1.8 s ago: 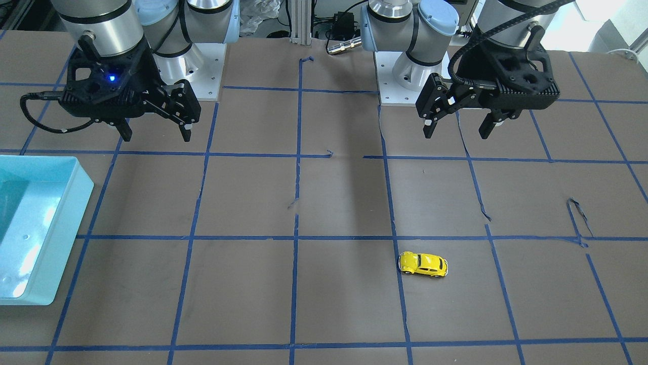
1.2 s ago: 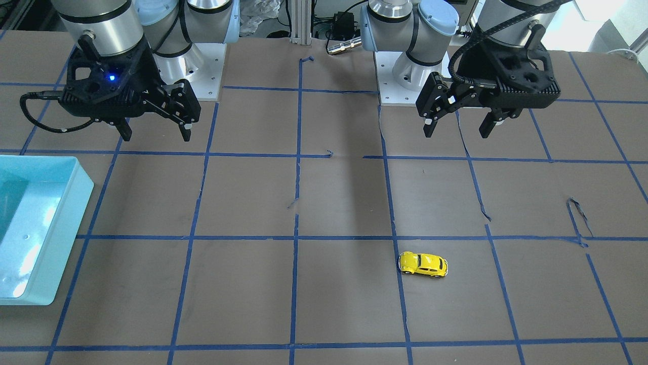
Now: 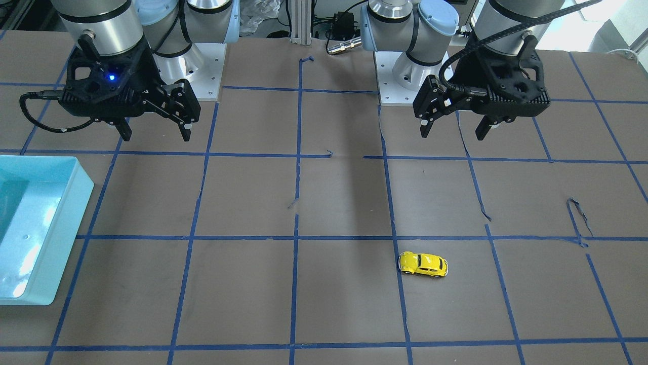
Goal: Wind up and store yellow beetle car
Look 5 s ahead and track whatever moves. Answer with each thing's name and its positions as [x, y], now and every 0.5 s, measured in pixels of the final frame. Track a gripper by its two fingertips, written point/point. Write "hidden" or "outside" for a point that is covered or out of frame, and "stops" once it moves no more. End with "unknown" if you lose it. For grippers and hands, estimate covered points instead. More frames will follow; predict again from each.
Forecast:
robot's left gripper: [475, 137]/[424, 136] [478, 152]/[425, 147] [472, 169]/[420, 158] [459, 211]/[417, 186] [446, 248]/[423, 210] [432, 270]/[425, 233] [425, 274]/[423, 238] [427, 276]/[424, 242] [426, 272]/[424, 247] [426, 268]/[425, 252] [431, 269]/[428, 252]

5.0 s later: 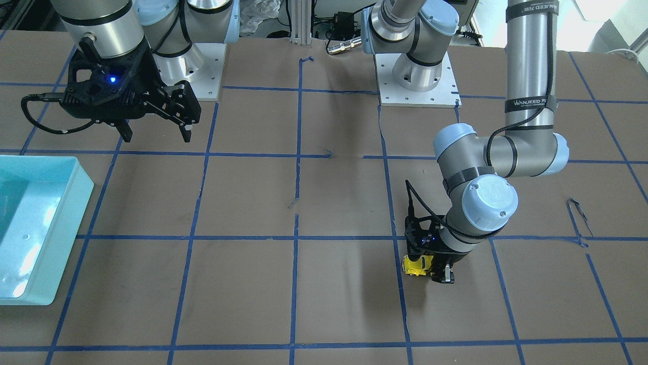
yellow toy beetle car: [427, 266] [432, 265] [443, 265] [457, 265] [465, 264] [433, 260] [401, 255] [358, 251] [219, 244] [104, 238] [104, 238]
robot's left gripper: [430, 269]/[428, 252] [439, 267]/[435, 251] [441, 268]/[437, 251] [452, 268]/[449, 252] [477, 267]/[473, 250] [503, 262]/[499, 246] [512, 268]/[504, 238] [512, 269]/[501, 233] [483, 258]/[468, 221] [442, 229]/[420, 195] [440, 178]/[400, 152]

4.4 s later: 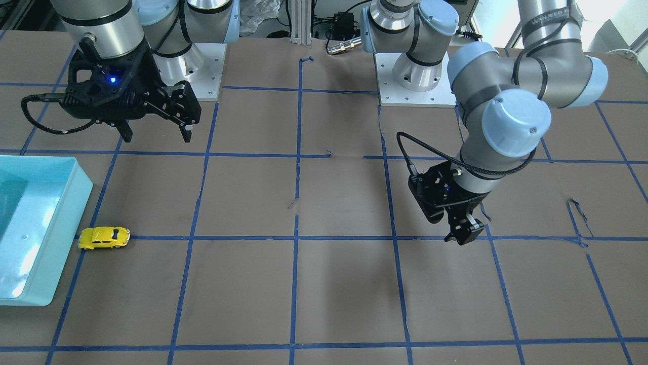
robot's left gripper: [449, 236]/[427, 201] [437, 186]/[401, 157] [455, 141]/[405, 130] [469, 122]/[416, 116] [482, 123]/[429, 118] [486, 123]/[433, 118] stops
robot's right gripper: [186, 137]/[133, 138] [185, 136]/[131, 136] [181, 136]/[127, 136] [183, 140]/[129, 139] [183, 141]/[130, 141] [184, 142]/[132, 143] [186, 145]/[135, 147] [175, 150]/[123, 155] [142, 164]/[91, 177] [138, 173]/[94, 190] [135, 186]/[106, 217]

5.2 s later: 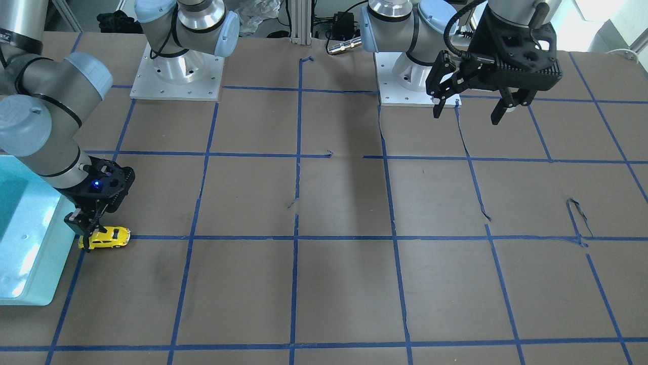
yellow toy beetle car: [104, 238] [104, 238] [104, 238] [104, 238] [104, 238] [104, 238] [105, 238] [102, 242] [93, 242] [69, 234] [46, 225]
robot's right gripper: [125, 194]/[104, 228] [111, 204]/[97, 239] [108, 211]/[95, 247] [103, 213]/[91, 248] [106, 214]/[94, 249] [107, 220]/[99, 251] [106, 228]/[102, 245] [112, 235]/[107, 253] [81, 231]/[75, 251] [8, 209]/[1, 229] [15, 206]/[9, 224]

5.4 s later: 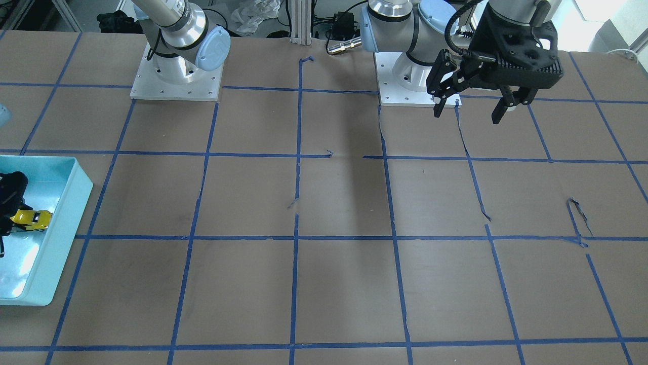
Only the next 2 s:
robot's right gripper: [28, 211]/[22, 228] [18, 200]/[1, 232] [3, 167]/outside [59, 134]/[1, 164] [171, 125]/[113, 138]

